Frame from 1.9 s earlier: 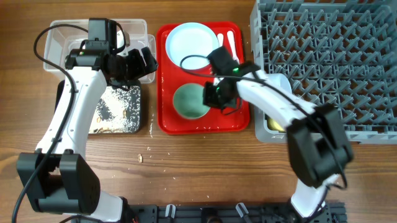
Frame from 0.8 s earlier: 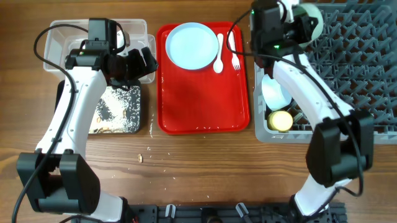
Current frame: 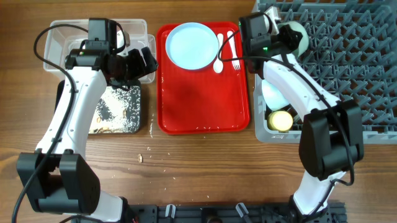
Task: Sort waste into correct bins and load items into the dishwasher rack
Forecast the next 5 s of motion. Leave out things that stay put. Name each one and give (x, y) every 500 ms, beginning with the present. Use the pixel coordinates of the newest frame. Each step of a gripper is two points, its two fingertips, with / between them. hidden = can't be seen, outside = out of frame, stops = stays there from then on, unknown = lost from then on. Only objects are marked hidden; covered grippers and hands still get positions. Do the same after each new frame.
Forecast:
green bowl: (293, 39) (282, 49) (276, 55) (275, 55) hidden (275, 55) (275, 55) hidden (275, 55) stops
light blue plate: (192, 46) (192, 46) (192, 46) (192, 46) (192, 46) (191, 47) (186, 60) (190, 55) (226, 27) (295, 19) (306, 29)
robot's right gripper: (298, 36)/(300, 35) (273, 40)/(283, 32) (253, 26)/(270, 19) (189, 57)/(211, 54) (196, 51)/(214, 56) (200, 65)/(209, 69) (206, 76)/(208, 77) (211, 76)/(211, 76) (267, 26)/(267, 26) (349, 20)/(349, 20) (345, 32)/(345, 32)

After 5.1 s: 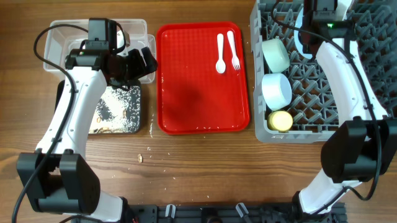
light blue plate: (306, 31) (303, 25) (306, 26) (308, 40) (311, 38) stops
robot's right gripper: (346, 30)/(346, 30) (344, 25)/(344, 25) (346, 29)/(347, 29) (325, 45)/(344, 45) (288, 26)/(322, 35) (212, 36)/(236, 40) (212, 56)/(233, 59) (211, 53)/(227, 55) (209, 51)/(225, 52) (215, 51)/(229, 51) (222, 57)/(225, 57)

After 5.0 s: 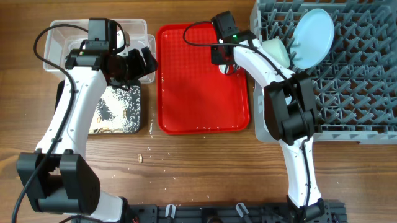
white plastic spoon: (223, 55) (226, 63) (235, 53) (309, 63) (306, 109) (305, 111) hidden hidden hidden hidden hidden
white plastic fork: (234, 51) hidden (234, 51) (234, 51) (234, 51) (234, 51) (234, 51) (234, 51) (234, 51) (234, 56) (235, 68)
robot's right gripper: (222, 57)/(225, 57) (226, 65)/(228, 65) (234, 54)/(236, 54) (309, 68)/(311, 68) (315, 87)/(329, 95) (290, 46)/(308, 52) (225, 42)/(243, 42) (224, 50)/(240, 50) (226, 54)/(238, 54) (233, 58)/(235, 58) (236, 74)/(238, 74)

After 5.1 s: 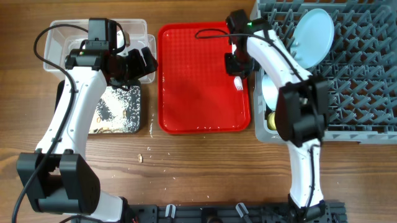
white plastic fork: (236, 71) hidden (320, 88) (310, 96) (305, 100) stops
robot's right gripper: (237, 74)/(239, 74) (269, 66)/(272, 66) (316, 90)/(318, 91) (316, 92)/(332, 100) (315, 74)/(342, 85) (322, 85)/(362, 98) (300, 76)/(341, 69) (275, 113)/(305, 108) (269, 119)/(302, 110) stops

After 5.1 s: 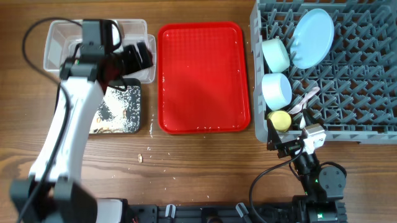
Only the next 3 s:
robot's left gripper: (123, 61)/(151, 52) (123, 89)/(153, 92) (113, 113)/(144, 117) (112, 117)/(143, 120) stops

